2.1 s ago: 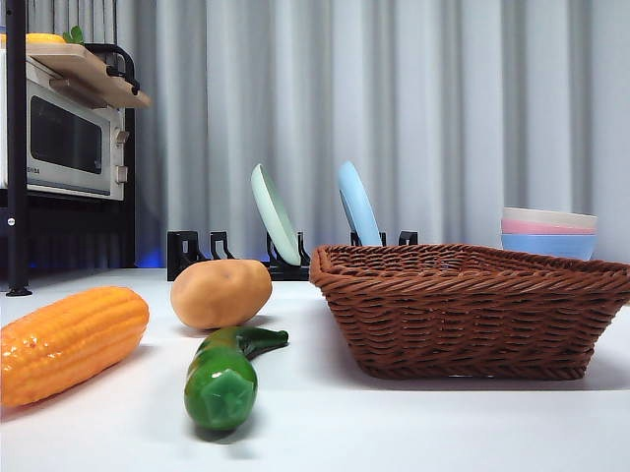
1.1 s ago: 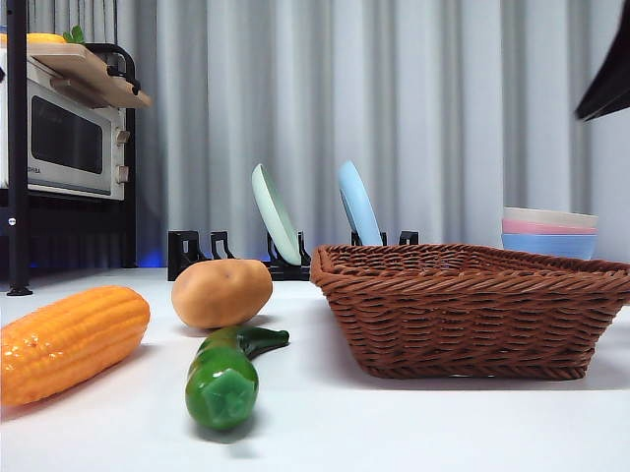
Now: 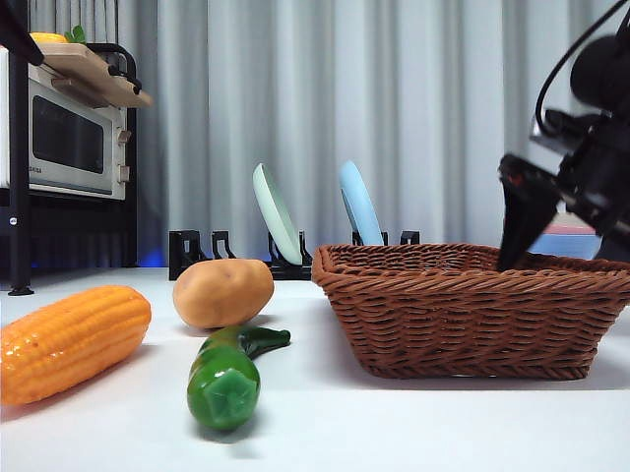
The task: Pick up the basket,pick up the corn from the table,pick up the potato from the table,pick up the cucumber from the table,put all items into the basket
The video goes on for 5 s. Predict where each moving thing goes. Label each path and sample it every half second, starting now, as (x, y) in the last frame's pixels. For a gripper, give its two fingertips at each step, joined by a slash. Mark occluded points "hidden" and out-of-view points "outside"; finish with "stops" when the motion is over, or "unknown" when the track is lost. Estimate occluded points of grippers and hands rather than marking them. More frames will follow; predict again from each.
brown wicker basket: (471, 310) (496, 269) (504, 178) (502, 142) (490, 153) (431, 174) (424, 168) stops
tan potato: (222, 293) (222, 293) (222, 293) (221, 269) (237, 124) (382, 86) (398, 130) (411, 136) (416, 138) stops
orange-yellow corn cob: (69, 345) (69, 345) (69, 345) (69, 345) (69, 345) (69, 345) (69, 345) (69, 345) (69, 345) (72, 257) (79, 90)
left gripper: (40, 62)/(0, 96) (103, 92)/(51, 128) (228, 188)/(159, 212) (261, 275)/(189, 266) (278, 122)/(198, 119) (439, 77)/(336, 95) (438, 106)/(336, 130) outside (112, 275)/(0, 265) (117, 216)/(22, 228) (87, 15)/(18, 54)
right gripper: (499, 269)/(579, 285) (527, 236)/(545, 242) (539, 140)/(556, 147) (547, 103)/(564, 111) (528, 119)/(545, 126) (465, 143)/(481, 149) (459, 134)/(476, 141) stops

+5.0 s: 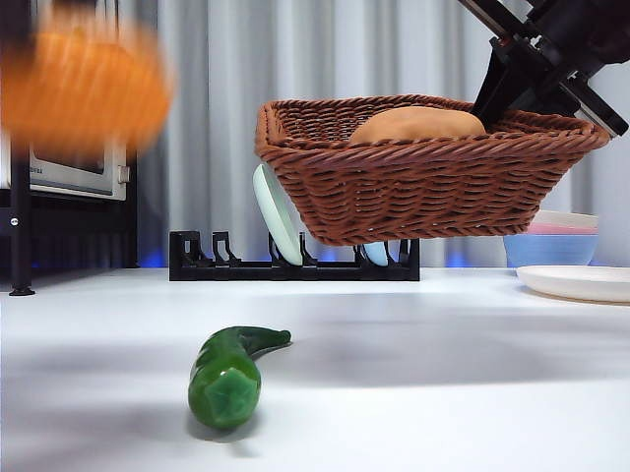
brown wicker basket: (424, 168) (414, 168) (401, 168) (400, 166) (430, 157) (454, 158) (454, 158) (453, 160) (419, 168) (388, 177) (375, 223)
tan potato: (417, 139) (407, 136) (394, 133) (394, 134) (421, 137) (446, 141) (447, 141) (445, 142) (411, 138) (383, 140) (374, 188)
orange-yellow corn cob: (79, 90) (311, 68) (319, 99) (336, 150) (363, 148) (389, 151) (390, 151) (388, 153) (354, 154) (327, 159) (327, 174)
green pepper-like cucumber: (228, 375) (228, 375) (228, 375) (228, 375) (228, 375) (222, 378) (189, 395) hidden hidden (312, 88) hidden
left gripper: (87, 15)/(18, 54) (352, 57)/(285, 79) (351, 40)/(278, 75) (311, 14)/(227, 66) (109, 63)/(22, 88) (245, 280)/(139, 292) (233, 389)/(179, 368) outside outside (329, 57)/(282, 65) (332, 3)/(259, 29)
right gripper: (462, 133)/(477, 140) (454, 130)/(470, 137) (444, 127)/(460, 134) (444, 127)/(460, 134) (472, 127)/(488, 134) (498, 131)/(514, 138) (498, 131)/(514, 138) (496, 132)/(512, 139) (461, 130)/(477, 137) (437, 131)/(453, 137) (432, 176)/(460, 184)

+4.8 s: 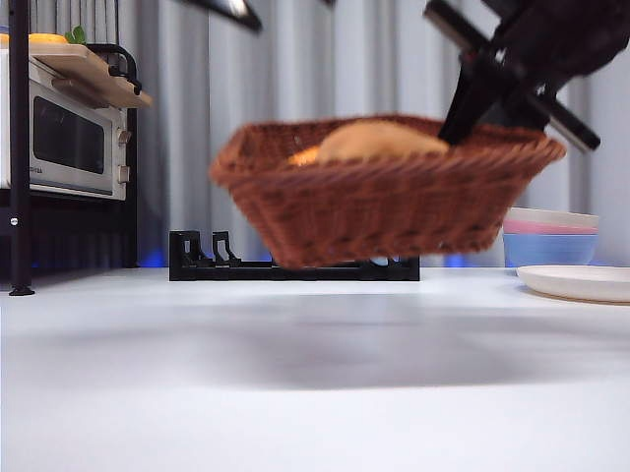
brown wicker basket: (383, 190) (362, 279) (355, 307) stops
tan potato: (381, 153) (361, 247) (355, 275) stops
left gripper: (332, 3)/(259, 29) outside outside outside (12, 95)/(0, 123) outside outside outside outside outside outside
right gripper: (441, 143)/(458, 148) (415, 233)/(464, 244) (433, 132)/(489, 163) (490, 22)/(539, 42) (580, 15)/(599, 41) (626, 39)/(628, 71) stops

